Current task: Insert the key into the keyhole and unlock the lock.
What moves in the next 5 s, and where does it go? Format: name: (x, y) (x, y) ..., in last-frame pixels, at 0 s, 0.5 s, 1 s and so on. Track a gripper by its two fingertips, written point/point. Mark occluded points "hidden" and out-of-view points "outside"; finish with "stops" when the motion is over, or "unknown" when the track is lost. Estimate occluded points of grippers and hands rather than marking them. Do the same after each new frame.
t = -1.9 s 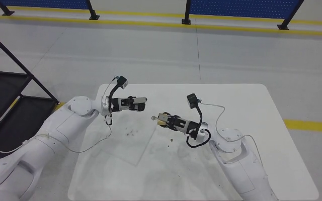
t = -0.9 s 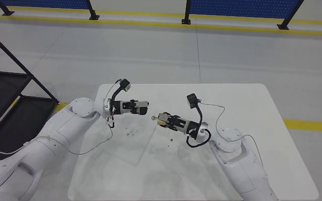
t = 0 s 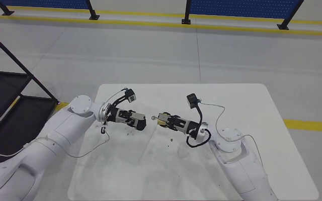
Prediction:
left gripper: (145, 118)/(144, 126) (150, 118)/(149, 125) (153, 118)/(152, 124) (154, 119)/(153, 123) (154, 119)/(153, 122) (154, 118)/(153, 121) (155, 118)/(153, 121) (156, 118)/(155, 120) (157, 119)/(155, 120) (157, 120)/(155, 120) (156, 121)/(155, 121)

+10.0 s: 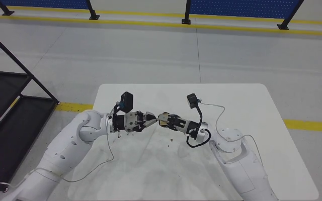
brass padlock: (165, 120) (165, 120) (165, 120) (166, 120) (166, 120) (166, 120) (166, 120) (173, 120) (178, 127) (177, 130) (174, 128)
silver key: (158, 120) (158, 120) (158, 120) (158, 120) (158, 120) (158, 120) (158, 120) (168, 120) (174, 130) (175, 134) (172, 134)
left gripper: (157, 120)/(156, 119) (157, 121)/(156, 119) (157, 121)/(156, 119) (158, 121)/(157, 119) (158, 121)/(157, 119) (156, 129)/(153, 110) (138, 137)/(132, 107) stops
right gripper: (158, 117)/(160, 121) (158, 117)/(160, 121) (158, 117)/(160, 121) (158, 117)/(160, 121) (158, 117)/(160, 121) (158, 117)/(160, 121) (158, 117)/(160, 121) (167, 117)/(169, 121) (173, 125)/(176, 127) (174, 127)/(178, 128) (171, 123)/(176, 123)

